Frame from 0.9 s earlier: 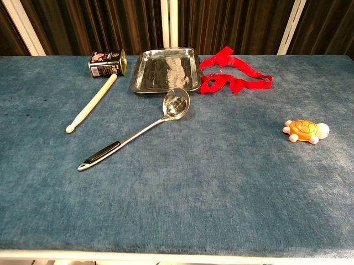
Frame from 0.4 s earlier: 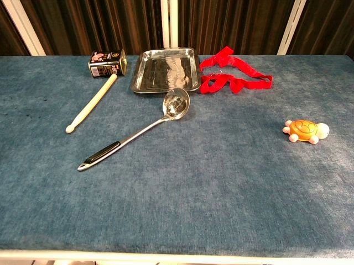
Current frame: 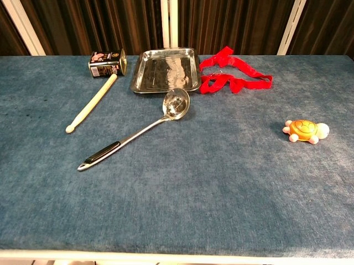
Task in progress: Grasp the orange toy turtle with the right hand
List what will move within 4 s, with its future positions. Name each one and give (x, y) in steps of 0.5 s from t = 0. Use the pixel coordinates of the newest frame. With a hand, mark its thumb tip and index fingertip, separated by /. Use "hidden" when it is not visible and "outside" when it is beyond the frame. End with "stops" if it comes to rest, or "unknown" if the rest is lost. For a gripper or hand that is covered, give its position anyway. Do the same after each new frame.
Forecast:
right hand: outside (330, 132)/(303, 86) (320, 135)/(297, 103) (310, 133)/(296, 114) (308, 132)/(297, 116) (316, 135)/(293, 104) (307, 132)/(294, 116) (306, 131)/(298, 121) (306, 132)/(299, 121)

